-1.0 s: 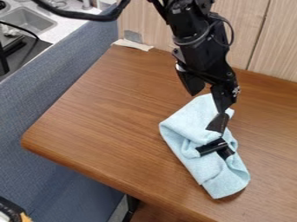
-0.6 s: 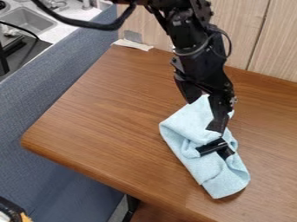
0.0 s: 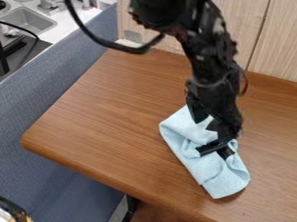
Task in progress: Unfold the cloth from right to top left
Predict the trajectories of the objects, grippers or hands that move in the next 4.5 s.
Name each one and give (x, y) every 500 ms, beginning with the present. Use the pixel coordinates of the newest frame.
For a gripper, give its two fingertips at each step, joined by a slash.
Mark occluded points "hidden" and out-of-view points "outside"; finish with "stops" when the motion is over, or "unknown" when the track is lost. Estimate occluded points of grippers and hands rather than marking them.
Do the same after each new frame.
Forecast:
light blue cloth with black tape: (206, 146) (206, 146) (206, 146) (206, 144) (203, 141) (193, 136) (189, 136) stops
black robot gripper: (197, 123)/(224, 142) (197, 133)/(218, 147) (202, 134)/(210, 140) (198, 111)/(204, 115) (181, 89)/(187, 92) (152, 86)/(158, 88) (134, 91)/(145, 93) (121, 92)/(143, 95) (114, 82)/(146, 87) (116, 64)/(148, 71)

